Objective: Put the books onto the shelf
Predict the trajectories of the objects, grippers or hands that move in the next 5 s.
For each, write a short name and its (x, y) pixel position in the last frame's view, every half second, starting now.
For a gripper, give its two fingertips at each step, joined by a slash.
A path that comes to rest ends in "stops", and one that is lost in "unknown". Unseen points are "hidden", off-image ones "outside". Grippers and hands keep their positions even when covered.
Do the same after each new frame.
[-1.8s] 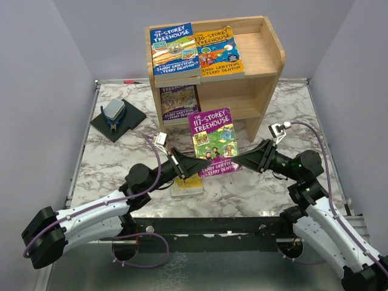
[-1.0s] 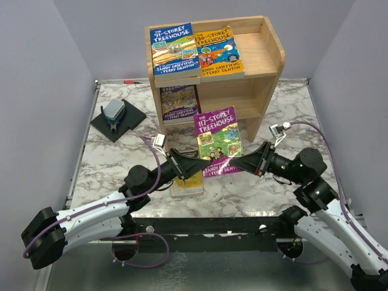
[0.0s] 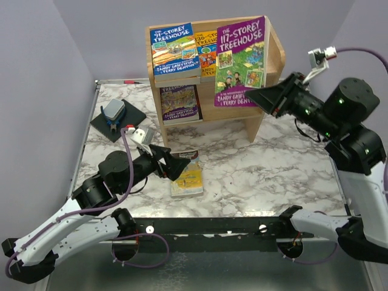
purple 117-Storey Treehouse book: (241, 64) (229, 40) (226, 44) (224, 46) (224, 49) (226, 52) stops
robot's left gripper: (172, 149)/(190, 158) (170, 156)/(187, 169) (170, 161)/(187, 174) stops
robot's right gripper: (247, 92)/(249, 91) (236, 63)/(238, 64) (236, 62)/(237, 64) (234, 64)/(235, 66) (232, 63)/(237, 69) (239, 61)/(250, 66) (252, 57)/(266, 57) (247, 62)/(257, 61) (249, 74)/(259, 68) (245, 82)/(255, 73) (244, 76)/(252, 68)

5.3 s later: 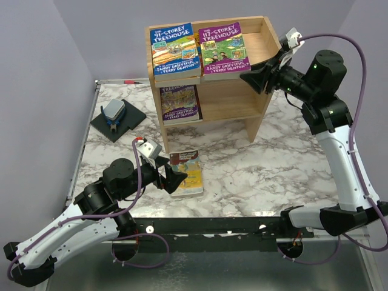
yellow Brideshead Revisited paperback: (186, 173) (186, 173) (186, 173) (186, 173) (186, 173) (186, 173) (186, 173) (190, 172) (202, 170) (205, 169) (211, 173)
robot's left gripper: (170, 160)/(187, 174) (170, 160)/(187, 174) (170, 160)/(187, 174) (170, 160)/(187, 174) (170, 160)/(188, 171) (166, 169)/(186, 170) (162, 176)/(182, 174) (172, 177)/(189, 175) (187, 174)/(198, 174) (192, 173)/(203, 173) (191, 173)/(206, 174)
robot's right gripper: (241, 74)/(248, 68) (238, 70)/(243, 65) (237, 68)/(242, 63) (240, 68)/(250, 60) (251, 95)/(269, 84) (236, 151)/(251, 146) (214, 173)/(227, 171) (206, 172)/(218, 173) (210, 170)/(220, 173) (217, 173)/(221, 174) (224, 178)/(224, 178)

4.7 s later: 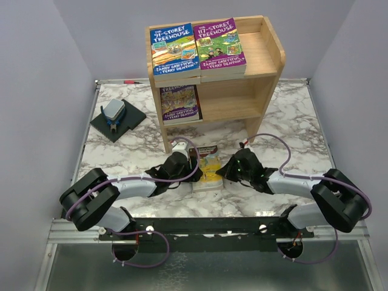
yellow Brideshead Revisited paperback: (206, 169) (215, 175) (219, 178) (219, 178) (219, 177) (218, 171) (216, 164) (215, 157) (216, 153) (218, 149) (218, 153)
robot's left gripper: (191, 172)/(203, 173) (193, 176)/(208, 177) (203, 184)/(216, 184) (210, 188)/(217, 187) (212, 191)/(214, 191) (209, 185)/(211, 185) (206, 179)/(208, 179) (208, 171)/(210, 171) (211, 168)/(211, 168) stops
robot's right gripper: (219, 173)/(219, 173) (229, 182)/(229, 182) (231, 188)/(231, 188) (231, 187)/(231, 187) (231, 189)/(231, 190) (229, 185)/(238, 191) (234, 171)/(242, 171) (227, 168)/(235, 164) (226, 170)/(227, 162) (228, 171)/(222, 161) (231, 171)/(225, 163)

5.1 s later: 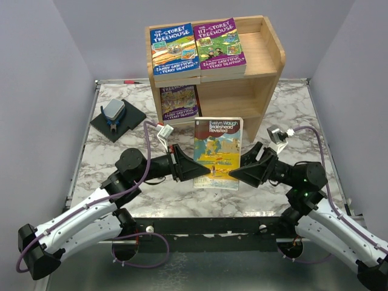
yellow Brideshead Revisited paperback: (218, 153) (211, 152) (206, 146) (205, 145) (208, 143) (211, 133) (204, 119) (194, 114) (189, 105) (183, 101) (180, 101)
robot's left gripper: (209, 167)/(209, 168) (203, 165)/(205, 166) (199, 160)/(201, 160) (198, 160)/(200, 160) (182, 156)/(192, 156) (153, 146)/(172, 147) (146, 147)/(166, 151) (142, 148)/(164, 153) (139, 152)/(160, 157) (137, 153)/(158, 157) (136, 153)/(157, 158)
robot's right gripper: (230, 171)/(226, 163) (221, 167)/(222, 164) (219, 166)/(220, 164) (218, 165)/(219, 164) (221, 160)/(222, 160) (218, 145)/(220, 145) (209, 135)/(211, 135) (199, 128)/(200, 128) (198, 111)/(199, 112) (191, 110)/(192, 111) (189, 106)/(190, 107)

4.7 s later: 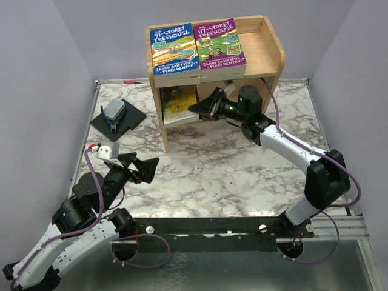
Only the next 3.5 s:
robot's left gripper: (137, 153)/(158, 158) (136, 153)/(157, 158) (136, 153)/(157, 158) (136, 153)/(157, 158) (136, 153)/(157, 158) (138, 152)/(159, 157) (143, 151)/(165, 156) (157, 145)/(177, 154)
robot's right gripper: (190, 108)/(191, 109) (189, 106)/(190, 107) (188, 104)/(190, 106) (188, 102)/(194, 106) (201, 102)/(209, 108) (215, 106)/(226, 113) (241, 121)/(259, 125) (266, 142)/(283, 141)

